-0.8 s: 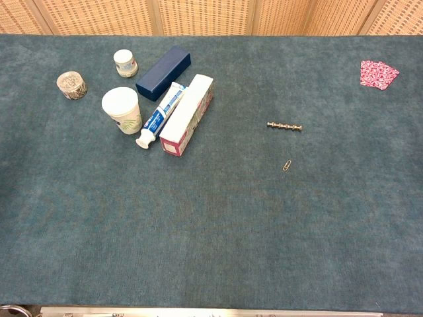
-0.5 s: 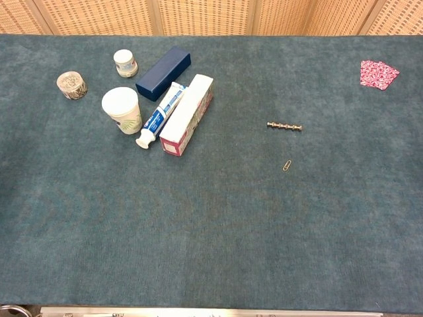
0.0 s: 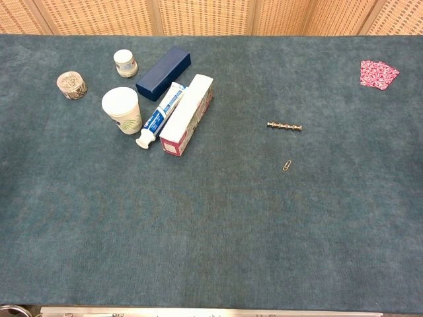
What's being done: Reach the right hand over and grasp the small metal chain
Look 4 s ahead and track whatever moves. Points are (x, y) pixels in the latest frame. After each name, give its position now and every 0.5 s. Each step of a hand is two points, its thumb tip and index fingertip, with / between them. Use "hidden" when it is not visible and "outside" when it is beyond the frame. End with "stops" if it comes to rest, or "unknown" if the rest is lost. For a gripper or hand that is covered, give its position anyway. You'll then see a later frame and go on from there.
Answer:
small metal chain: (285, 126) (285, 126) (285, 126) (285, 126) (285, 126) (284, 126) (286, 125) (284, 123) (283, 144)
right robot hand: outside (364, 81)/(358, 63) (317, 101)/(313, 89) (291, 115)/(286, 104) (280, 126)/(276, 118) (278, 129)/(275, 123) (279, 131)/(277, 124) (276, 128)/(274, 122) (274, 149)/(272, 141)

